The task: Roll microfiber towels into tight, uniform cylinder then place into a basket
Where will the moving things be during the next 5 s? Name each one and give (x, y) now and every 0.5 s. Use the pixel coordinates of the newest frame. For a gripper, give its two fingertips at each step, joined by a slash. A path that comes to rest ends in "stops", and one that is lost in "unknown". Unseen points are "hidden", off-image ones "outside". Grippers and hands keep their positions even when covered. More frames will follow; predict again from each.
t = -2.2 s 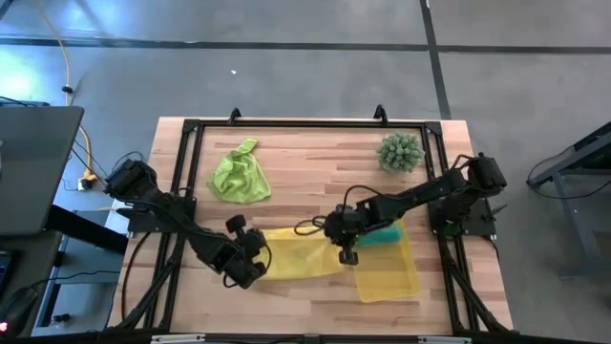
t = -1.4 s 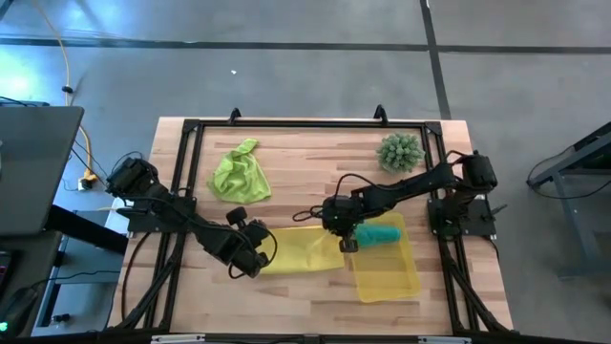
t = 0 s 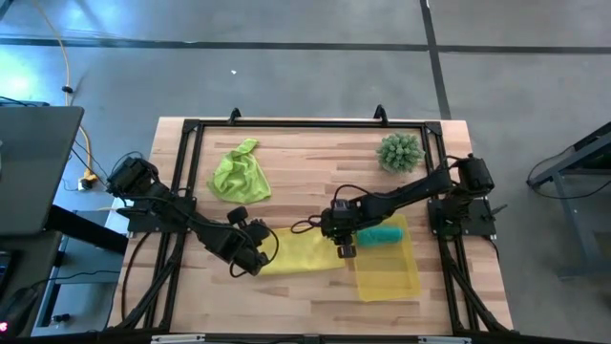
teal rolled towel: (379, 235) (380, 235) (381, 236) (383, 236) (388, 236) (392, 240) stops
robot's left gripper: (262, 232)/(262, 232) (261, 233)/(261, 233) (259, 229)/(262, 237) (272, 245)/(274, 253) (268, 252)/(270, 259) (270, 269)/(273, 276) (278, 269)/(278, 277) (277, 266)/(276, 273) (279, 272)/(279, 280) (291, 272)/(290, 280) (284, 273)/(283, 280)
robot's right gripper: (331, 239)/(330, 231) (334, 239)/(333, 231) (333, 239)/(333, 231) (333, 251)/(334, 243) (334, 246)/(335, 238) (335, 233)/(335, 225) (321, 215)/(322, 207) (331, 233)/(335, 225) (324, 215)/(326, 207) (323, 218)/(326, 210) (327, 234)/(331, 227)

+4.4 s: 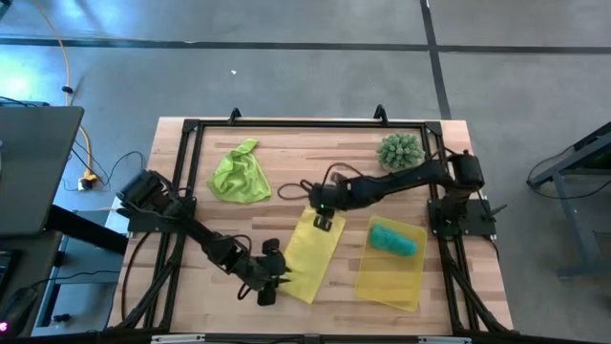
yellow microfiber towel: (311, 254) (307, 249) (302, 245) stops
robot's left gripper: (291, 273)/(291, 281) (285, 271)/(284, 279) (282, 276)/(281, 284) (284, 271)/(284, 279) (283, 278)/(280, 286) (279, 276)/(274, 286) (283, 274)/(275, 282) (284, 285)/(277, 294) (285, 281)/(279, 291) (282, 277)/(276, 287) (279, 278)/(273, 289)
robot's right gripper: (317, 208)/(320, 201) (327, 234)/(331, 226) (320, 223)/(323, 216) (307, 215)/(308, 206) (322, 260)/(319, 251) (325, 271)/(319, 259) (326, 283)/(318, 273) (321, 285)/(315, 275) stops

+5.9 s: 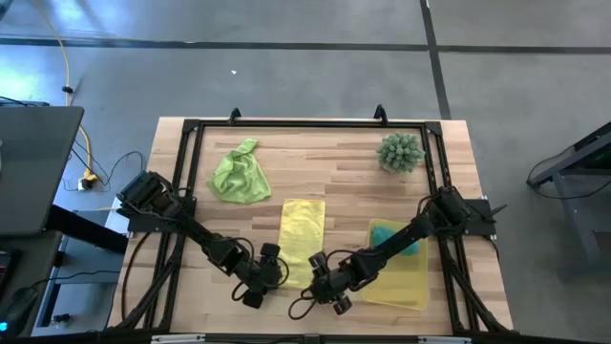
yellow microfiber towel: (301, 244) (295, 245) (291, 244) (290, 240) (289, 236) (289, 232) stops
robot's left gripper: (277, 278)/(274, 288) (278, 282)/(278, 285) (277, 284)/(277, 285) (275, 282)/(275, 283) (274, 272)/(274, 272) (275, 265)/(275, 265) (272, 255)/(272, 256) (271, 256)/(271, 256) (271, 256)/(271, 257) (267, 255)/(268, 259) (271, 268)/(270, 277)
robot's right gripper: (320, 291)/(315, 280) (318, 288)/(318, 287) (316, 286)/(316, 286) (310, 277)/(310, 277) (309, 264)/(309, 264) (308, 258)/(308, 258) (309, 254)/(308, 251) (301, 261)/(301, 252) (304, 264)/(302, 256) (309, 265)/(308, 254) (309, 265)/(308, 254)

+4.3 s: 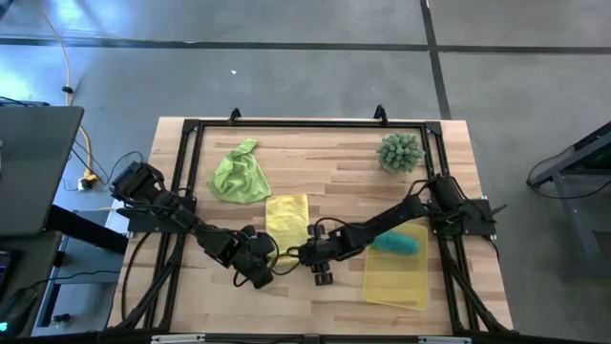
robot's left gripper: (270, 256)/(271, 258) (263, 263)/(263, 271) (277, 263)/(276, 275) (274, 255)/(273, 268) (272, 257)/(273, 262) (271, 265)/(271, 266) (269, 274)/(270, 275) (267, 266)/(268, 267) (267, 272)/(267, 272) (266, 251)/(267, 251) (271, 274)/(271, 275)
robot's right gripper: (307, 265)/(306, 254) (309, 265)/(308, 254) (308, 266)/(307, 254) (308, 266)/(307, 255) (308, 265)/(307, 254) (309, 261)/(309, 260) (309, 269)/(309, 269) (306, 267)/(306, 267) (305, 272)/(305, 272) (302, 253)/(302, 253) (304, 266)/(304, 266)

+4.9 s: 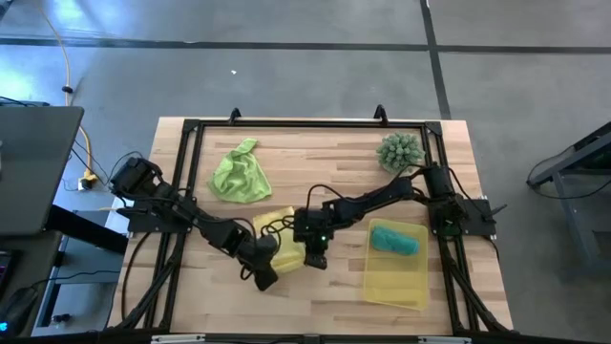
yellow microfiber towel: (280, 240) (279, 235) (277, 230) (276, 222) (276, 220) (276, 220) (276, 220) (274, 221) (275, 227) (277, 231) (280, 233)
robot's left gripper: (270, 272)/(270, 273) (265, 252)/(265, 253) (270, 264)/(270, 264) (263, 249)/(263, 249) (263, 248)/(263, 248) (263, 249)/(263, 249) (263, 249)/(264, 250) (265, 250)/(266, 252) (261, 248)/(262, 254) (268, 255)/(268, 262) (274, 260)/(272, 267)
robot's right gripper: (305, 264)/(305, 264) (298, 241)/(298, 241) (302, 254)/(302, 254) (296, 236)/(296, 236) (301, 243)/(300, 235) (292, 249)/(289, 240) (298, 242)/(294, 231) (302, 243)/(300, 234) (302, 241)/(301, 241) (305, 256)/(305, 255) (306, 255)/(306, 255)

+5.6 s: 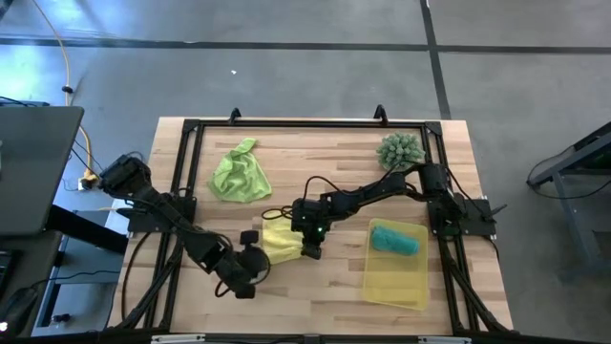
robot's left gripper: (270, 265)/(270, 267) (266, 255)/(262, 267) (272, 255)/(268, 267) (271, 250)/(269, 262) (271, 251)/(269, 263) (271, 251)/(269, 263) (271, 251)/(269, 263) (271, 259)/(272, 270) stops
robot's right gripper: (305, 255)/(305, 255) (305, 255)/(305, 255) (304, 256)/(304, 255) (304, 256)/(304, 255) (303, 256)/(303, 255) (303, 256)/(303, 255) (303, 256)/(303, 255) (311, 262)/(308, 255) (309, 269)/(305, 261) (308, 263)/(304, 252) (308, 262)/(304, 253)

